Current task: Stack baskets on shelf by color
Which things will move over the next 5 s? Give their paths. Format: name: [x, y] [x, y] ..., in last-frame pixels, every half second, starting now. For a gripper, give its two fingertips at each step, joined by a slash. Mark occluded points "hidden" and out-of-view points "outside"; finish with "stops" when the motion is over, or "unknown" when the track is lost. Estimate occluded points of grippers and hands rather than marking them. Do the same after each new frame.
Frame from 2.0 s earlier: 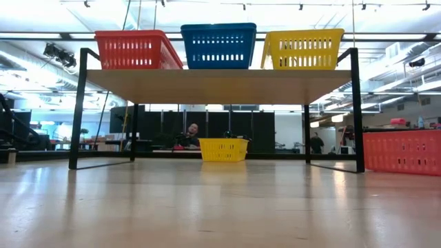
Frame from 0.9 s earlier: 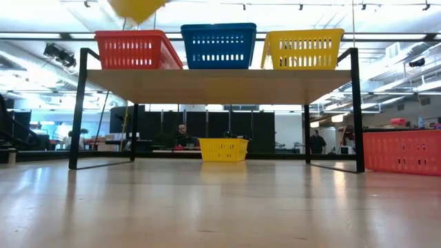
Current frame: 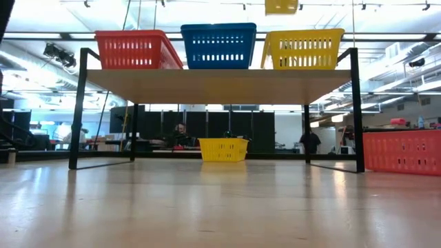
yellow plastic basket: [282, 0] [285, 11] [288, 22] [290, 33] [292, 41] [294, 47] stops
yellow plastic basket: [223, 149] [223, 149] [223, 149] [223, 149] [223, 149] [223, 149] [223, 149] [223, 149] [222, 149] [223, 145] [229, 119]
robot's left gripper: outside outside outside outside outside [226, 46]/[230, 43] [218, 103]/[228, 99] [204, 131]/[217, 129] [209, 142]/[220, 142] [218, 140]/[219, 140] [229, 100]/[229, 99]

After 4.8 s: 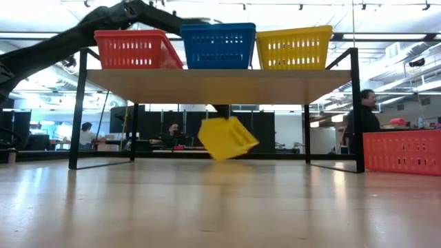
yellow plastic basket: [294, 47] [294, 47] [294, 47] [294, 47] [295, 47] [300, 45] [306, 44] [311, 43] stops
yellow plastic basket: [227, 138] [232, 91] [234, 59] [259, 30] [285, 7] [293, 13] [302, 20] [309, 26] [309, 33] [310, 39] [310, 39]
yellow plastic basket: [294, 50] [294, 50] [294, 50] [294, 50] [295, 50] [300, 49] [305, 49] [309, 48] stops
robot's left gripper: [227, 120]/[227, 119] [233, 68]/[233, 68] [231, 31]/[231, 31] outside outside [284, 15]/[288, 9] [282, 17]/[292, 3] outside outside outside outside
robot's right gripper: outside outside [319, 2]/[335, 20] outside/[350, 1] outside outside outside outside/[383, 8] [341, 24]/[359, 36] [320, 23]/[338, 37] [391, 29]/[411, 40]

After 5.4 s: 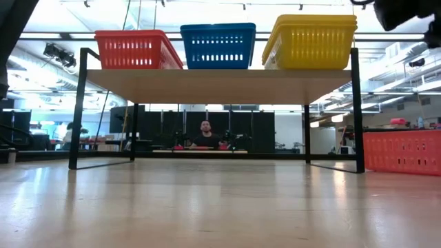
red plastic basket: [407, 152] [404, 152] [393, 152] [393, 152] [424, 132] [409, 152] [414, 152] [419, 145] [422, 114] [425, 83] [357, 15]
robot's right gripper: outside outside outside/[440, 122] [421, 134]/[405, 132] outside outside/[440, 96] [423, 138]/[426, 143] outside outside outside outside

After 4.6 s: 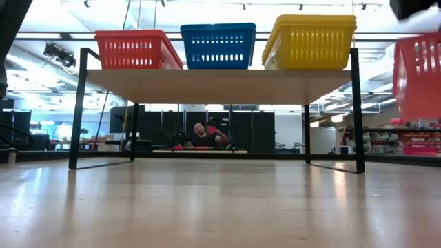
red plastic basket: [425, 77] [340, 0] [256, 0] [198, 3] [184, 12] [183, 12] [180, 17] [165, 24] [153, 33] [144, 44] [142, 46]
robot's right gripper: outside outside outside outside outside outside outside [155, 5]/[156, 8] outside/[155, 6] outside outside

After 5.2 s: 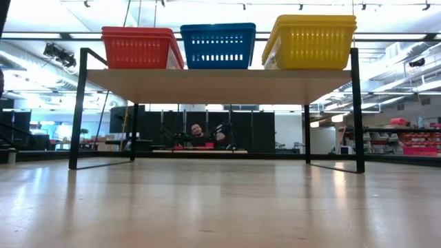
robot's right gripper: outside outside outside outside outside outside outside outside/[211, 14] outside outside outside

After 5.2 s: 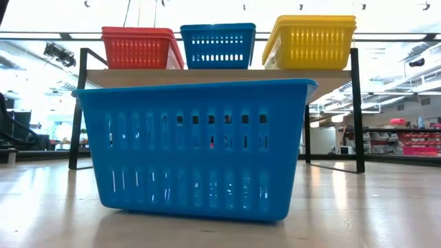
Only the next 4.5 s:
blue plastic basket: [195, 148] [198, 149] [196, 127] hidden hidden [222, 4] [218, 25] [222, 29] [222, 34] [222, 42]
robot's left gripper: outside [198, 130]/[161, 114] [227, 159]/[226, 159] outside outside outside [235, 13]/[235, 13] [237, 21]/[237, 17] [233, 24]/[234, 17] outside

